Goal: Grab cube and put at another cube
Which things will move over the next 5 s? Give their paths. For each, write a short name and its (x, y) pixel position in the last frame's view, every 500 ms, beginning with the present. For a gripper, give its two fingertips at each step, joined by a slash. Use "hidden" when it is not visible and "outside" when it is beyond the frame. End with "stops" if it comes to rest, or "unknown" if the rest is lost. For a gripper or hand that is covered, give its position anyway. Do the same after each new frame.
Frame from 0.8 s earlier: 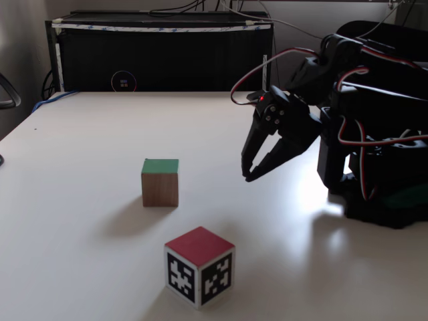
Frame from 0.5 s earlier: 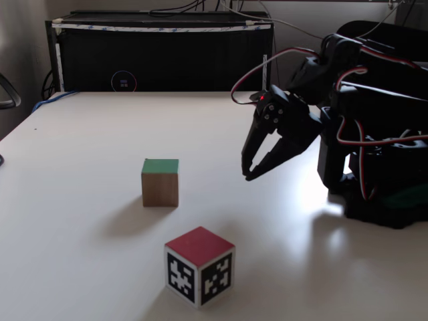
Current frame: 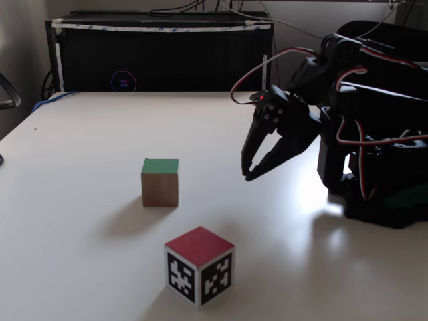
wooden cube with green top: (160, 183) (160, 183) (160, 183) (160, 183) (160, 183) (160, 183) (160, 183) (162, 157) (188, 137) (209, 156) (213, 190)
gripper: (247, 178)/(247, 178) (233, 153)/(215, 137) (201, 124)/(164, 104) (193, 148)/(143, 141) (190, 167)/(142, 165) (185, 185)/(138, 185) (181, 196)/(143, 197) (177, 187)/(146, 186) (208, 151)/(166, 148) (231, 171)/(183, 172) (232, 208)/(184, 215)

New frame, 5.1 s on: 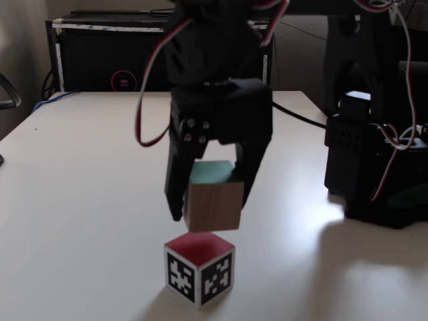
wooden cube with green top: (213, 195) (214, 207) (209, 219) (205, 220) (201, 221) (197, 221) stops
gripper: (234, 213)/(185, 221) (235, 224)/(185, 233) (230, 235)/(181, 245) (223, 234)/(165, 245) (227, 232)/(162, 243) (228, 183)/(152, 182) (230, 103)/(168, 81) (222, 132)/(218, 129) (235, 175)/(235, 175) (249, 194)/(249, 194) (251, 194)/(251, 194)

